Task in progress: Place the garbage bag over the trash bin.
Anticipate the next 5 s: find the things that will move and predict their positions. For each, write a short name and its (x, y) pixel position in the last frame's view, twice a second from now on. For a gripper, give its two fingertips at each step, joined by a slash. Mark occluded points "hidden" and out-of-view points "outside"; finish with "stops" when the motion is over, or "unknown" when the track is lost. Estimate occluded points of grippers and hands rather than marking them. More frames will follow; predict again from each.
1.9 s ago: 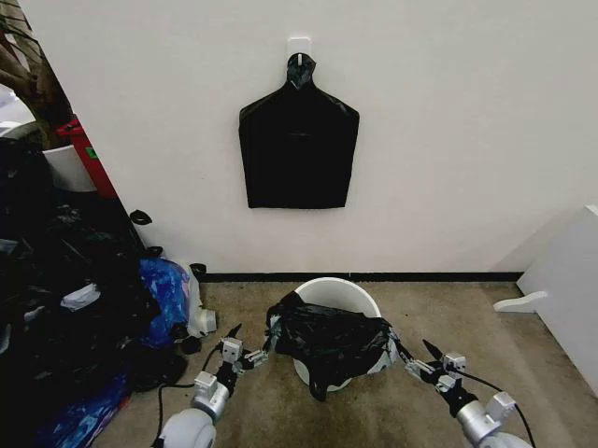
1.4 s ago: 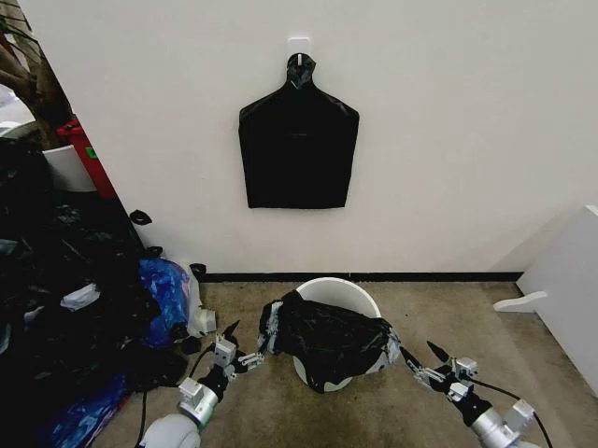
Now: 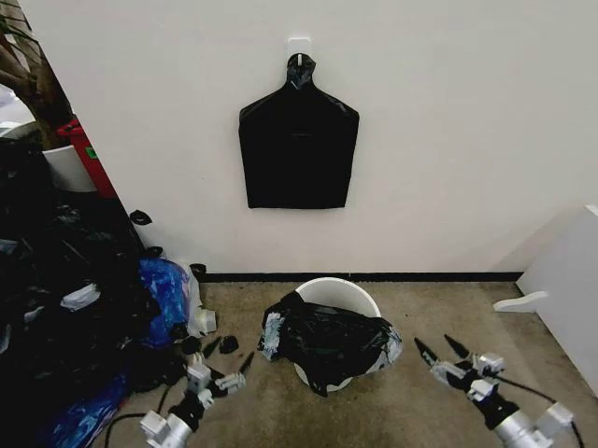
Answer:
black garbage bag: (331, 341) (331, 341) (331, 341) (331, 341) (331, 341) (331, 341) (331, 341) (330, 341) (329, 335) (331, 324) (335, 321)
white trash bin: (335, 331) (335, 331) (335, 331) (335, 331) (335, 331) (335, 331) (335, 331) (334, 331) (334, 326) (340, 319) (349, 322)
robot's left gripper: (219, 339)/(250, 353) (196, 282)/(232, 289) (209, 274)/(248, 280) (205, 273)/(244, 278) (196, 263)/(236, 269) (171, 274)/(214, 278) (175, 273)/(218, 276) (184, 276)/(227, 280) (192, 279)/(235, 283) (198, 279)/(240, 284) (195, 273)/(237, 277)
robot's right gripper: (442, 334)/(418, 339) (456, 286)/(424, 291) (432, 254)/(402, 261) (392, 250)/(367, 261) (364, 261)/(343, 277) (361, 276)/(340, 291) (355, 287)/(332, 295) (350, 291)/(334, 296) (345, 292)/(343, 293) (365, 286)/(365, 286) (384, 315)/(384, 315)

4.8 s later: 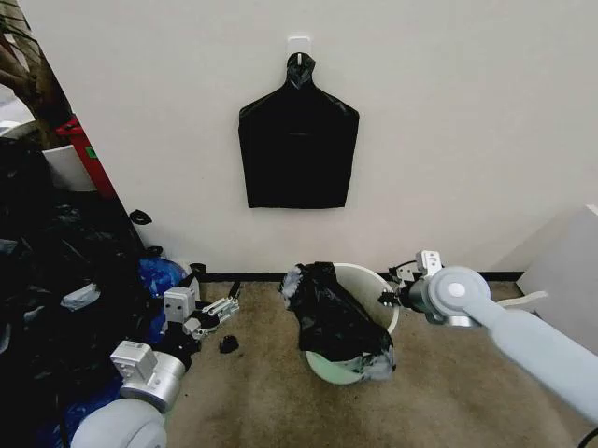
black garbage bag: (336, 321) (333, 322) (327, 329) (323, 337) stops
white trash bin: (348, 321) (352, 324) (345, 328) (338, 333) (339, 335) stops
robot's left gripper: (194, 274)/(236, 278) (196, 276)/(238, 279) (192, 283)/(235, 285) (191, 283)/(234, 284) (192, 282)/(235, 284) (194, 281)/(237, 283) (193, 286)/(235, 288) (192, 289)/(234, 291) (193, 287)/(236, 289) (199, 288)/(240, 290) (228, 300)/(267, 306)
robot's right gripper: (379, 301)/(379, 301) (393, 328)/(393, 328) (384, 328)/(384, 328) (380, 334)/(380, 334) (385, 339)/(374, 333) (406, 326)/(375, 312) (387, 295)/(351, 293) (358, 309)/(324, 308) (356, 317)/(327, 314) (347, 316)/(337, 315) (346, 309)/(346, 309)

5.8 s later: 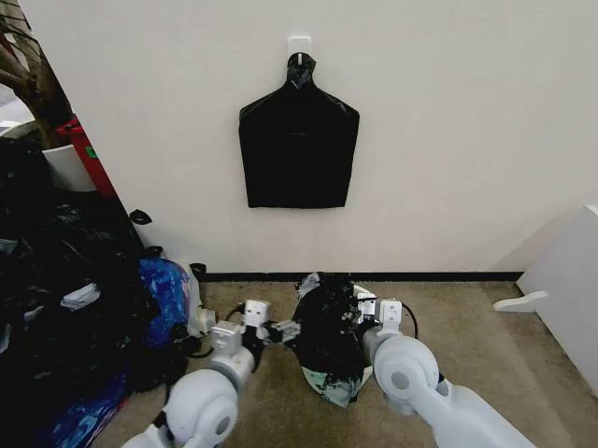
black garbage bag: (327, 337) (327, 337) (327, 337) (330, 336) (334, 335) (335, 336) (336, 337) (337, 338) (334, 320) (330, 302) (329, 293)
white trash bin: (343, 336) (343, 336) (343, 336) (345, 336) (348, 337) (350, 338) (352, 339) (354, 340) (347, 321) (340, 302) (328, 305)
robot's left gripper: (263, 305)/(298, 311) (277, 306)/(311, 311) (276, 297)/(310, 300) (281, 306)/(314, 307) (290, 316)/(323, 319) (297, 324)/(325, 326) (307, 327)/(318, 328) (310, 330)/(310, 330) (299, 327)/(300, 327) (296, 294)/(296, 294) (276, 286)/(277, 286)
robot's right gripper: (344, 311)/(344, 311) (348, 308)/(348, 308) (347, 309)/(347, 309) (353, 307)/(353, 307) (357, 306)/(357, 306) (356, 307)/(356, 307) (358, 308)/(358, 308) (362, 311)/(362, 311) (366, 311)/(366, 311) (371, 292)/(371, 292) (392, 276)/(392, 276)

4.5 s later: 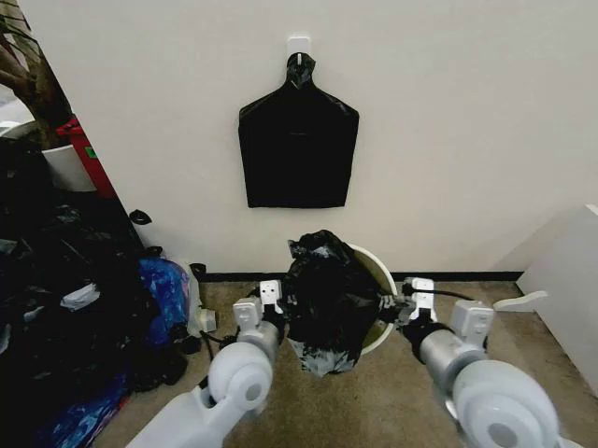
black garbage bag: (330, 302) (329, 293) (333, 286) (335, 288) (334, 287) (318, 291) (318, 292) (319, 292) (320, 293) (328, 304) (339, 315)
white trash bin: (340, 302) (328, 305) (331, 301) (335, 304) (334, 300) (317, 299) (317, 301) (317, 302) (318, 304) (320, 315) (326, 326)
robot's left gripper: (296, 294)/(296, 294) (276, 286)/(277, 286) (275, 273)/(276, 273) (281, 274)/(282, 274) (281, 277)/(281, 277) (267, 282)/(268, 282) (266, 279)/(267, 279) (268, 276)/(268, 276) (269, 274)/(269, 274) (275, 281)/(276, 281) (282, 288)/(283, 288)
robot's right gripper: (371, 292)/(371, 292) (392, 276)/(392, 276) (410, 273)/(410, 273) (398, 288)/(398, 288) (401, 289)/(396, 289) (427, 265)/(398, 268) (398, 242)/(360, 272) (379, 256)/(347, 292) (382, 257)/(354, 293) (386, 243)/(354, 277) (399, 234)/(362, 264)

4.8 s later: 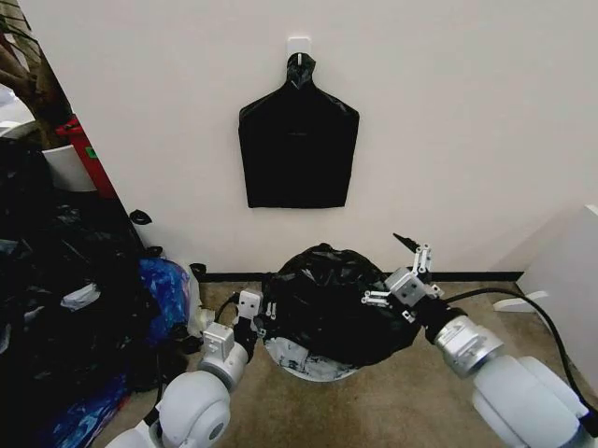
black garbage bag: (336, 311) (344, 321) (348, 328) (351, 331) (357, 340) (351, 330) (342, 319) (320, 298) (314, 276) (317, 278) (320, 278)
white trash bin: (322, 322) (332, 332) (336, 332) (339, 328) (346, 329) (342, 324) (334, 317) (314, 297) (309, 275) (313, 276) (316, 276)
robot's left gripper: (277, 286)/(277, 286) (291, 291)/(292, 291) (294, 292)/(295, 292) (297, 293)/(298, 293) (306, 294)/(307, 295) (310, 297)/(311, 298) (292, 290)/(292, 290) (266, 276)/(267, 276) (260, 257)/(261, 257) (265, 259)/(266, 260) (268, 259)/(268, 259)
robot's right gripper: (394, 234)/(358, 267) (406, 242)/(370, 266) (403, 260)/(373, 269) (409, 268)/(388, 269) (414, 282)/(393, 282) (419, 284)/(399, 282) (408, 267)/(388, 268) (411, 262)/(382, 249) (398, 339)/(376, 303) (374, 346)/(354, 309) (367, 342)/(346, 306)

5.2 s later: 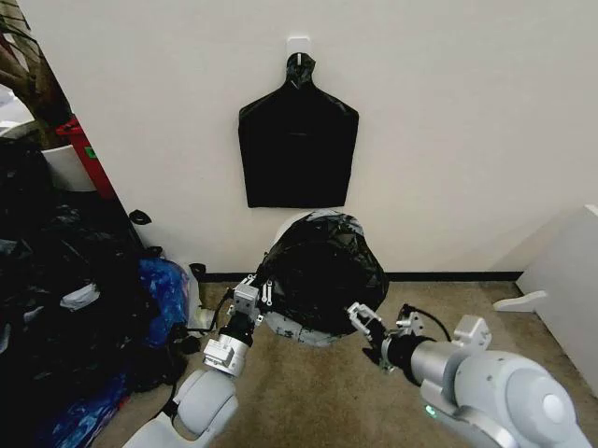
black garbage bag: (320, 278) (323, 276) (324, 273) (316, 281) (307, 289) (309, 287) (309, 284) (300, 286) (289, 293) (292, 301) (298, 308)
white trash bin: (317, 276) (319, 274) (320, 272) (313, 278) (306, 285) (307, 284) (307, 283) (299, 286) (289, 295) (291, 303) (298, 312)
robot's left gripper: (269, 258)/(270, 258) (270, 256)/(271, 256) (270, 254)/(270, 254) (264, 258)/(264, 258) (258, 262)/(259, 262) (258, 264)/(259, 264) (254, 268)/(255, 268) (251, 272)/(252, 272) (239, 281)/(240, 281) (244, 294)/(245, 294) (251, 308)/(252, 308)
robot's right gripper: (359, 345)/(338, 310) (349, 351)/(328, 318) (340, 341)/(332, 327) (323, 349)/(323, 349) (302, 366)/(301, 366) (309, 368)/(309, 368) (331, 337)/(331, 337) (335, 329)/(330, 328) (348, 343)/(324, 346) (349, 350)/(317, 349) (365, 344)/(345, 326)

